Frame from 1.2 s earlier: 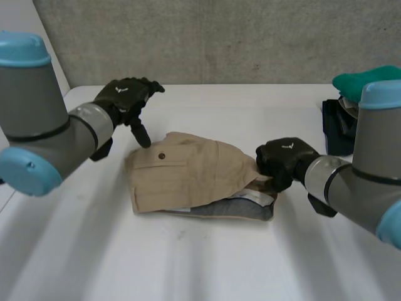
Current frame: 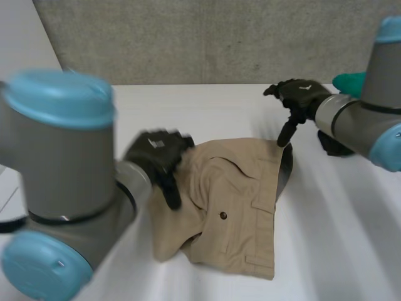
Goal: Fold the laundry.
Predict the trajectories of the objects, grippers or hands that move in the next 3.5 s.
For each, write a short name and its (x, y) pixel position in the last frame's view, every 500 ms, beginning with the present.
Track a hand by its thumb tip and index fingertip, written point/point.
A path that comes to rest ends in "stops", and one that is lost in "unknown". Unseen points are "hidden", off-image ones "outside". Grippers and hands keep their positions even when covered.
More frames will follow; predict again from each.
khaki shorts: (216, 202) (212, 188) (204, 154) (202, 153) (201, 152) (200, 151) (203, 161) (214, 199)
left black-gloved robot hand: (175, 207)/(192, 144) (144, 136)/(159, 91) (156, 118)/(164, 102) (144, 154)/(157, 128) (133, 190)/(149, 154) (123, 214)/(142, 175) (120, 205)/(138, 183) (112, 231)/(146, 203)
right black-gloved robot hand: (281, 145)/(264, 94) (271, 154)/(253, 107) (252, 117)/(243, 103) (259, 150)/(246, 128) (267, 183)/(248, 153) (273, 207)/(251, 174) (278, 204)/(260, 183) (303, 233)/(283, 216)

